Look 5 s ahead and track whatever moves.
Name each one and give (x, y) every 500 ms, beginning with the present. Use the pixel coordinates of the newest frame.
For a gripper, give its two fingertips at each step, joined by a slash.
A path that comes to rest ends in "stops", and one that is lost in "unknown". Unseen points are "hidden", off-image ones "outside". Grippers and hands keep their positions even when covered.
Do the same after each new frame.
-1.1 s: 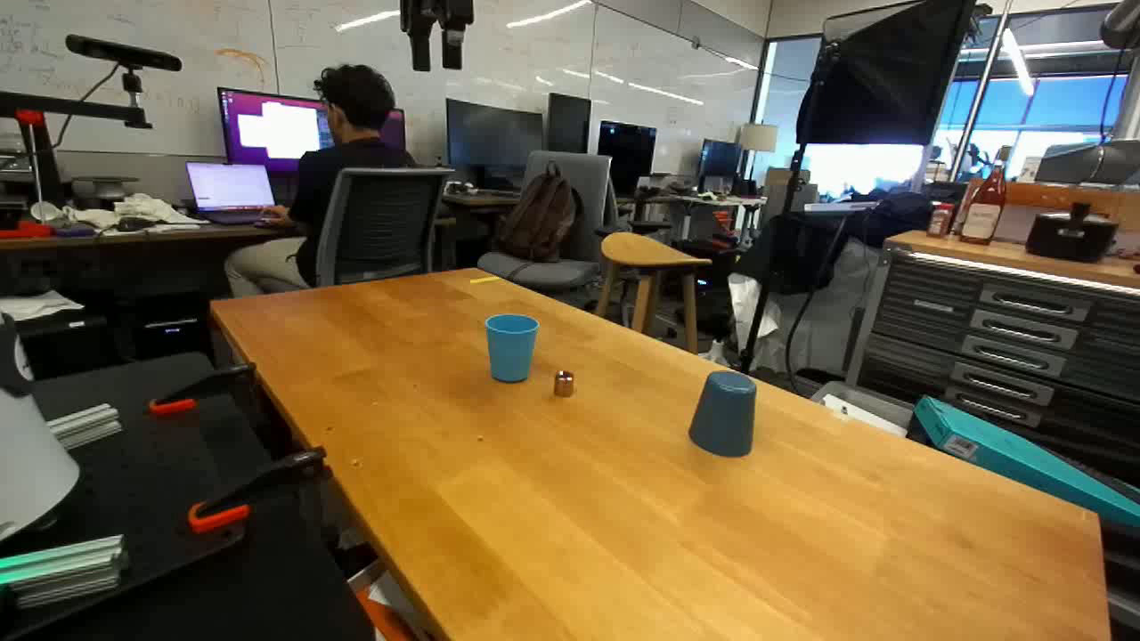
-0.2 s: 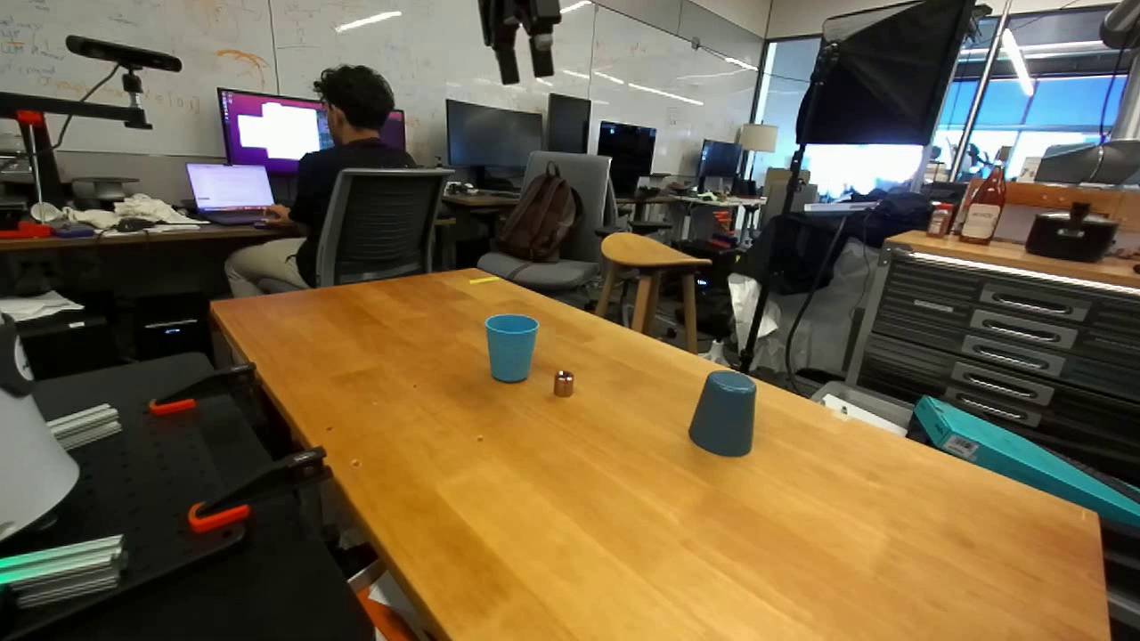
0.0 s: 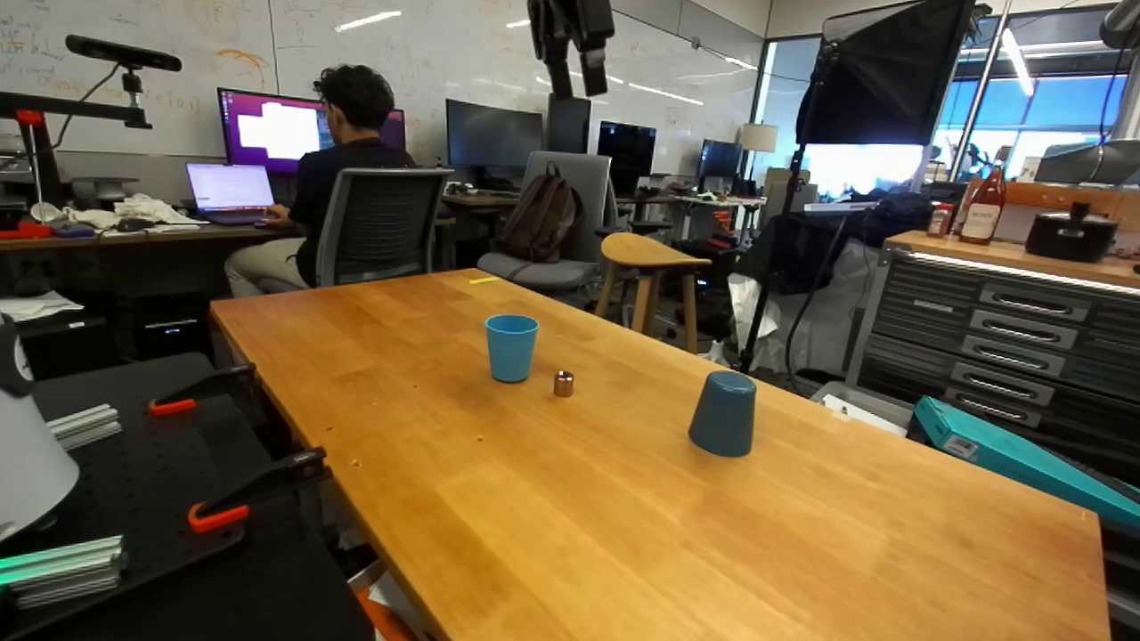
small copper metal cylinder: (563, 383) (563, 383) (563, 383) (563, 383) (563, 383) (563, 383) (563, 383) (563, 383) (550, 354) (537, 324) (524, 300)
gripper: (599, 95)/(567, 99) (617, 235)/(599, 217) (613, 301)/(601, 278) (603, 388)/(603, 350) (581, 383)/(585, 345) (564, 413)/(570, 374) (570, 398)/(573, 378) (563, 392)/(566, 366) (563, 385)/(565, 373) (560, 320)/(561, 309) (519, 307)/(523, 296)

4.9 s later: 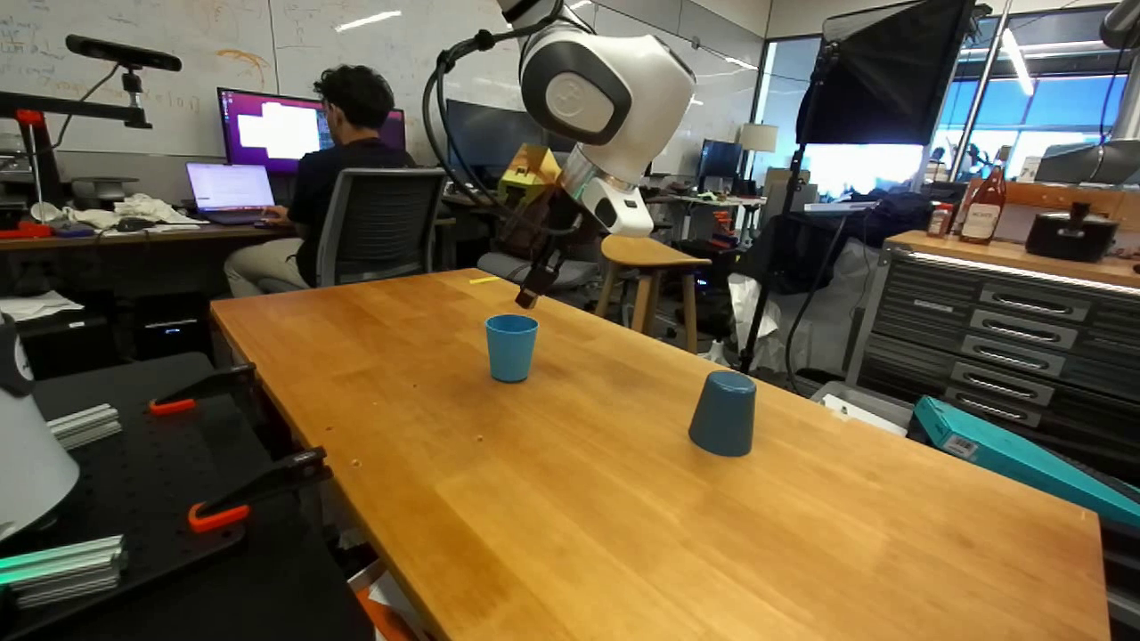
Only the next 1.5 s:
gripper: (522, 305)/(526, 294) (509, 325)/(513, 314) (511, 324)/(516, 305) (524, 296)/(523, 280)

